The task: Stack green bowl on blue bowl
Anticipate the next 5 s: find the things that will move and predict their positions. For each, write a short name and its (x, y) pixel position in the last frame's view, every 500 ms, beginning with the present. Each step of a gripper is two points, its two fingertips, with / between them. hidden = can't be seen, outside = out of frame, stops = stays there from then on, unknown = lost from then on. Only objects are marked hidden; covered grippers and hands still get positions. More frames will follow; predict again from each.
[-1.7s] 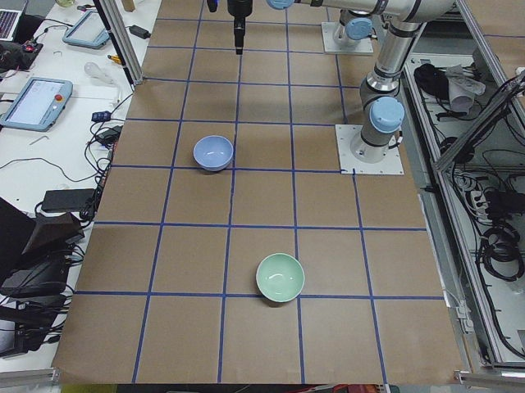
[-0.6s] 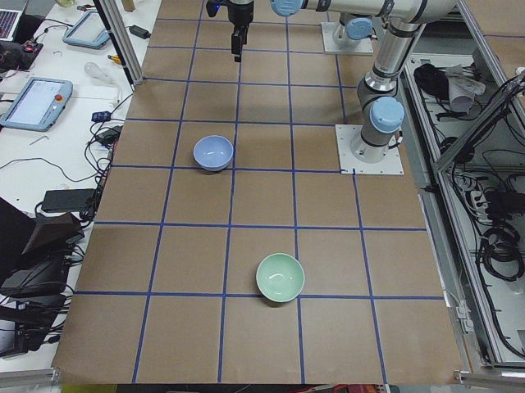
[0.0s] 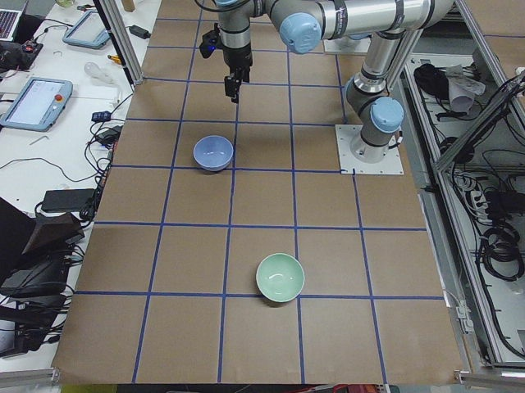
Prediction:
robot's left gripper: (236, 101)/(246, 82) (242, 149)/(256, 128) (257, 200)/(278, 180) (263, 240)/(291, 230) (271, 264)/(299, 261) (280, 271)/(307, 270) (284, 276)/(310, 276) (284, 278)/(310, 279) (285, 278)/(308, 279) (292, 282)/(299, 282) (293, 283)/(297, 283)

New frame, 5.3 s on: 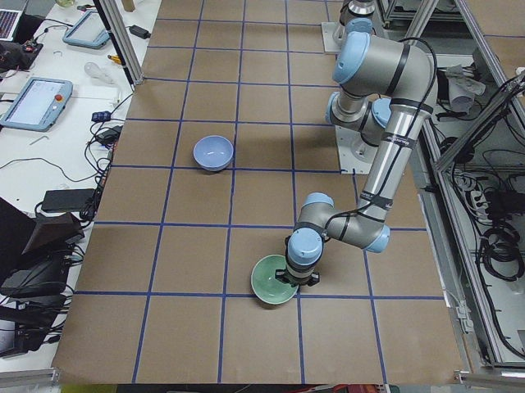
green bowl: (275, 279) (247, 239) (219, 200) (195, 164) (198, 154) (202, 145) (205, 139) (209, 144) (212, 148) stops
robot's left gripper: (293, 284)/(297, 284) (283, 276)/(285, 276) (248, 230)/(250, 230) (215, 168)/(217, 169) (209, 136)/(210, 136) (218, 141)/(219, 141) (225, 147)/(226, 147) (229, 151)/(231, 151) (227, 153)/(233, 154) (218, 147)/(238, 150) (221, 122)/(246, 121)

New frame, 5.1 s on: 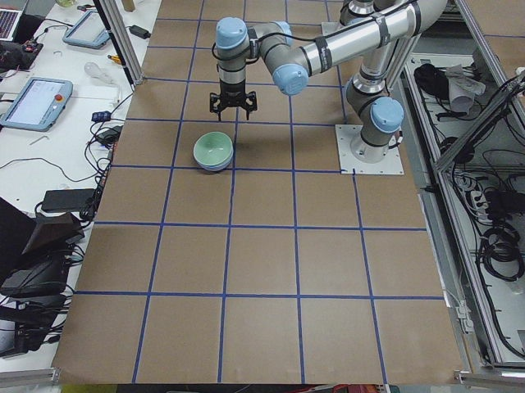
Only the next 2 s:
robot's left gripper: (222, 119)/(248, 117) (234, 93)/(257, 83) (236, 69)/(248, 53) (241, 53)/(245, 37) (243, 51)/(245, 35)

